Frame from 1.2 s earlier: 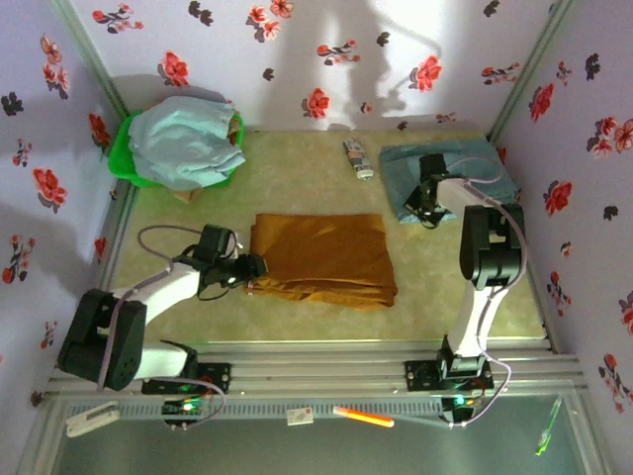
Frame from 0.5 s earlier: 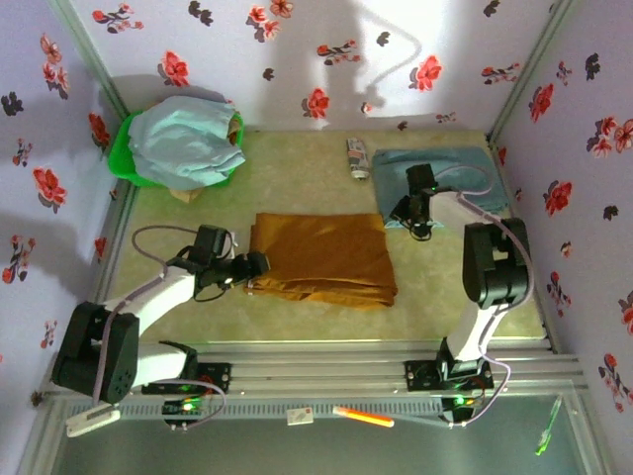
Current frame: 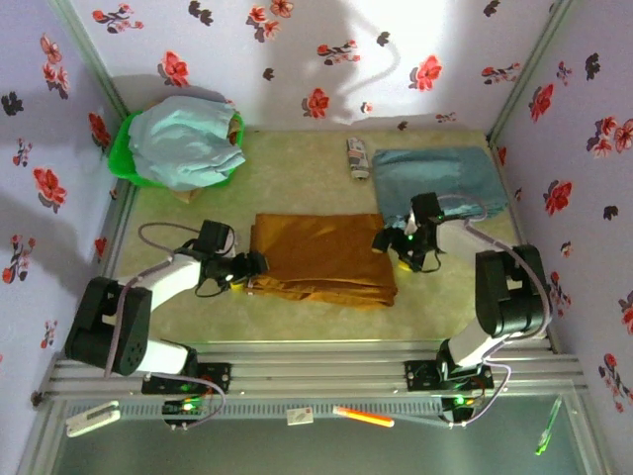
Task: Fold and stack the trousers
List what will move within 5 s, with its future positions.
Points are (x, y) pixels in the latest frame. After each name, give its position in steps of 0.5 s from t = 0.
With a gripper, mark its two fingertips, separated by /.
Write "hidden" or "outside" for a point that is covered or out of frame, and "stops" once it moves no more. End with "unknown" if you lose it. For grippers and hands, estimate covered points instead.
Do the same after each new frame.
folded brown trousers: (322, 258) (318, 260) (323, 249) (329, 238) (357, 210) (421, 180) (446, 177) (448, 174) (445, 175) (443, 173) (444, 160)
folded blue trousers: (438, 185) (438, 185) (438, 185) (438, 185) (438, 185) (438, 185) (438, 185) (439, 185) (440, 186) (440, 184) (442, 172)
robot's left gripper: (245, 279)/(266, 269) (249, 278)/(261, 271) (266, 267)/(267, 266) (264, 254)/(266, 253) (288, 217)/(290, 217) (364, 181)/(366, 181) (387, 176)/(389, 176) (385, 185)/(393, 185) (362, 198)/(384, 197) (336, 188)/(359, 190) (238, 235)/(264, 232)
robot's right gripper: (376, 249)/(398, 262) (367, 264)/(381, 274) (367, 269)/(368, 270) (379, 242)/(380, 242) (413, 204)/(414, 204) (481, 187)/(482, 188) (500, 178)/(500, 178) (496, 177)/(497, 178) (502, 171)/(515, 188) (495, 179)/(505, 198) (438, 220)/(439, 221)

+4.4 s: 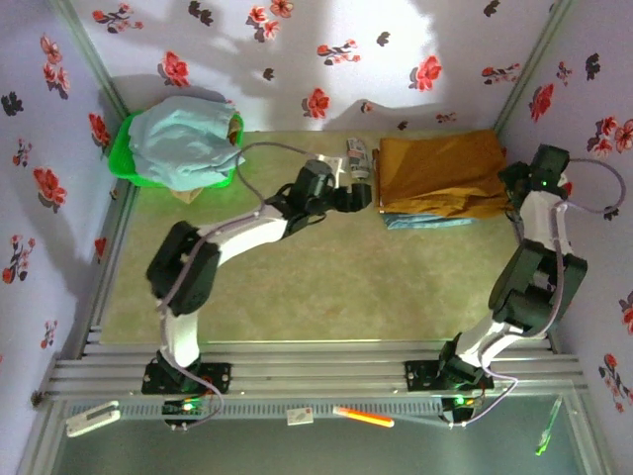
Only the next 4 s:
folded brown trousers: (443, 175) (444, 162) (444, 150) stops
folded blue trousers: (440, 186) (441, 175) (443, 163) stops
robot's left gripper: (346, 189)/(369, 190) (252, 230)/(279, 228) (204, 247)/(232, 239) (199, 241)/(229, 232) (167, 215)/(207, 204) (154, 231)/(192, 222) (163, 236)/(196, 228) (166, 225)/(200, 218) (166, 225)/(200, 218)
robot's right gripper: (507, 176)/(517, 197) (438, 224)/(438, 224) (440, 193)/(441, 193) (436, 190)/(438, 194) (432, 172)/(453, 198) (420, 214)/(457, 218) (427, 228)/(461, 234) (428, 212)/(462, 219) (427, 214)/(461, 220)

